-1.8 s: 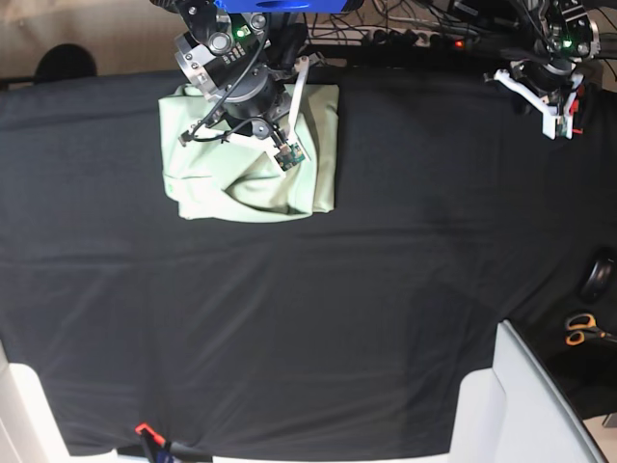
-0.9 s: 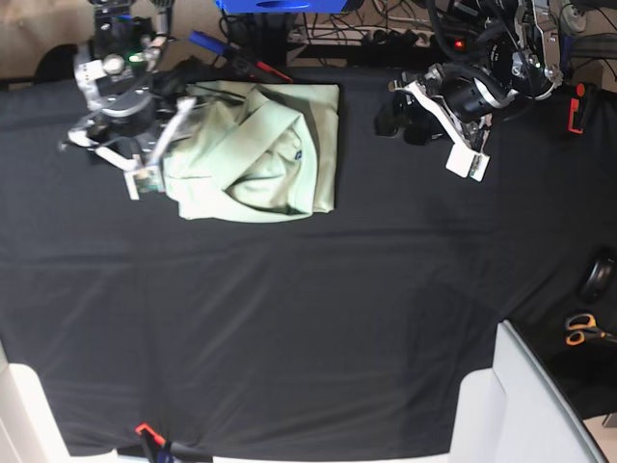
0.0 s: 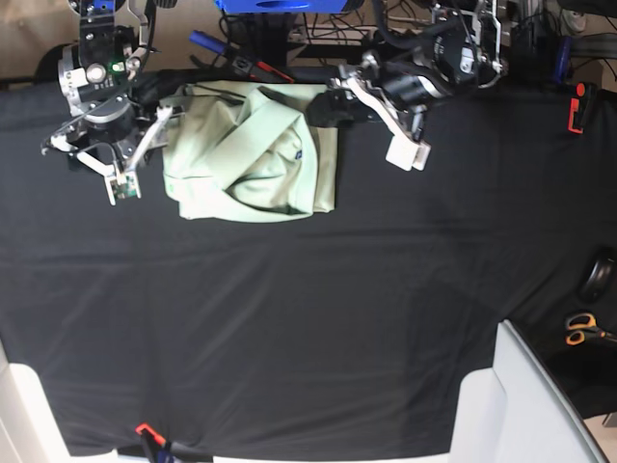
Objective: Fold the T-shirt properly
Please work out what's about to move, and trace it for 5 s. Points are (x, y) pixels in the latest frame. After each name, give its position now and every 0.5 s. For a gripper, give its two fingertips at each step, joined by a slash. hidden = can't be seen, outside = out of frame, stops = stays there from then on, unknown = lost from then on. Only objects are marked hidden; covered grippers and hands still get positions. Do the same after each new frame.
robot's left gripper: (327, 112)/(309, 110) (330, 108)/(305, 109) (319, 131)/(298, 133) (300, 131)/(284, 132) (301, 137)/(295, 138) (289, 142)/(288, 142) (307, 119)/(306, 119) (326, 112)/(325, 113) (331, 101)/(330, 101) (341, 107)/(328, 107) (385, 161)/(369, 169)
robot's right gripper: (144, 157)/(109, 165) (155, 117)/(122, 126) (156, 118)/(123, 127) (156, 126)/(123, 135) (154, 137)/(121, 145) (153, 141)/(120, 149) (151, 160)/(118, 169) (151, 168)/(117, 177) stops

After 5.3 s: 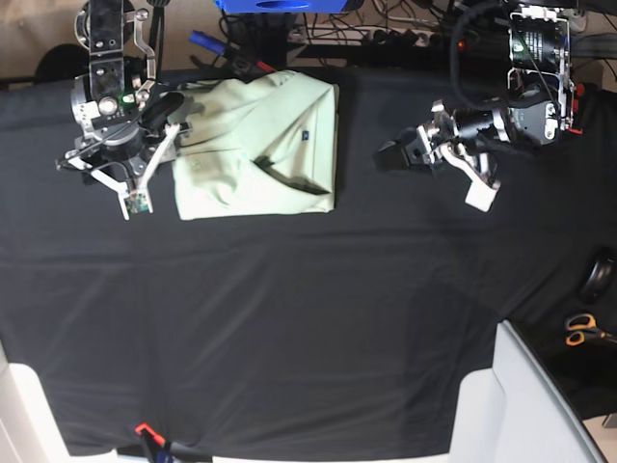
light green collared T-shirt: (255, 148) (255, 148) (255, 148) (253, 148) (268, 153) (286, 169) (301, 189) (318, 227) (311, 247) (306, 251) (299, 252)
robot's left gripper: (393, 145)/(376, 155) (373, 140)/(339, 158) (341, 133)/(303, 153) (303, 128)/(262, 143) (296, 136)/(290, 137) (316, 171)/(310, 171) (337, 215)/(331, 212) (351, 269)/(346, 263) (324, 276)/(320, 270) (330, 278)/(325, 273) (312, 277)/(307, 272)
robot's right gripper: (153, 167)/(119, 175) (153, 158)/(120, 166) (153, 149)/(120, 158) (153, 150)/(120, 158) (153, 150)/(120, 158) (152, 150)/(119, 158) (138, 151)/(105, 158) (138, 159)/(105, 166) (137, 164)/(104, 171) (142, 164)/(109, 170) (144, 163)/(110, 169)

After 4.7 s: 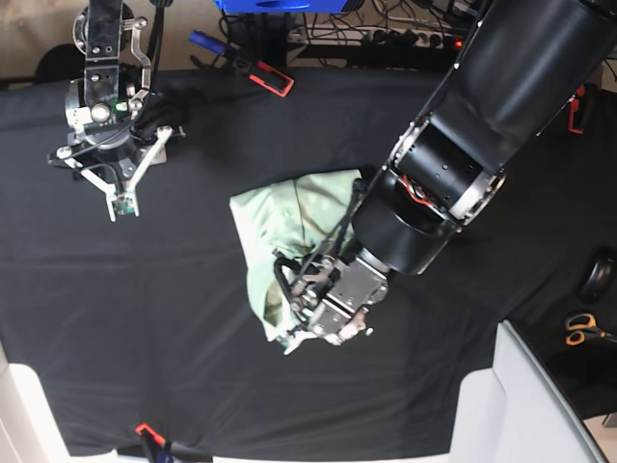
light green collared T-shirt: (305, 252) (296, 252) (287, 249) stops
robot's left gripper: (324, 278)/(318, 273) (312, 277)/(306, 272) (296, 275)/(290, 270) (300, 278)/(294, 273) (324, 330)/(293, 299) (292, 328)/(260, 295) (342, 248)/(342, 248) (444, 266)/(420, 263) (427, 236)/(398, 252) (399, 239)/(373, 258) (392, 257)/(370, 277)
robot's right gripper: (143, 164)/(110, 170) (144, 163)/(110, 169) (143, 164)/(110, 170) (143, 164)/(110, 170) (143, 164)/(110, 170) (143, 163)/(110, 169) (128, 159)/(128, 159) (129, 148)/(129, 148) stops

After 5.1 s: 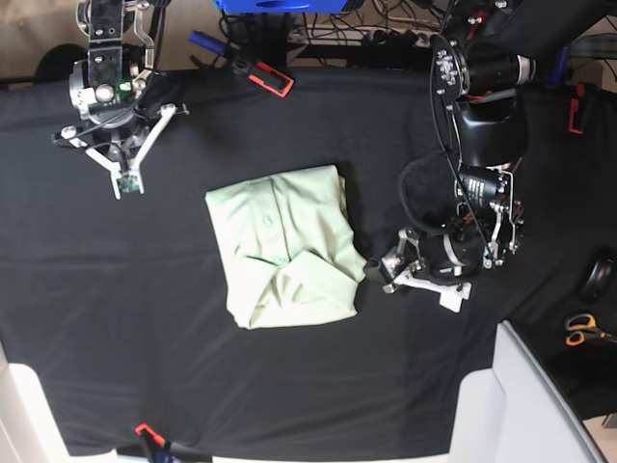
robot's left gripper: (387, 253)/(365, 272) (374, 266)/(353, 286) (375, 266)/(353, 284) (376, 263)/(355, 281) (362, 263)/(346, 277) (360, 264)/(354, 269) (367, 278)/(365, 279) (354, 283)/(352, 284) (345, 291)/(343, 292) (372, 321)/(343, 332) (423, 314)/(419, 315)
robot's right gripper: (130, 144)/(129, 145) (130, 140)/(130, 141) (131, 140)/(130, 140) (131, 139)/(130, 140) (131, 137)/(130, 137) (131, 132)/(130, 133) (126, 139)/(126, 139) (127, 139)/(126, 139) (127, 139)/(126, 139) (127, 139)/(126, 139) (185, 146)/(184, 147)

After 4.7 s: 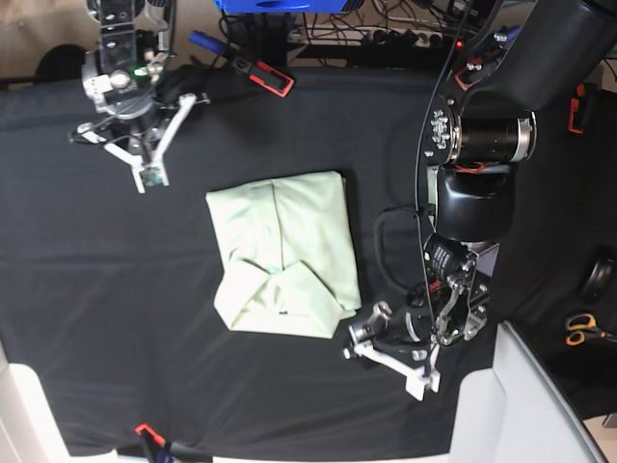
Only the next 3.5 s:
robot's left gripper: (379, 336)/(350, 347) (478, 258)/(477, 258) (534, 196)/(534, 196) (500, 185)/(499, 185) (482, 196)/(482, 196) (448, 177)/(448, 177) (417, 19)/(417, 19) outside
robot's right gripper: (150, 141)/(149, 141) (214, 169)/(213, 170) (290, 221)/(289, 221) (277, 240)/(276, 241) (265, 205)/(264, 205) (236, 208)/(236, 208) (193, 50)/(192, 50) outside

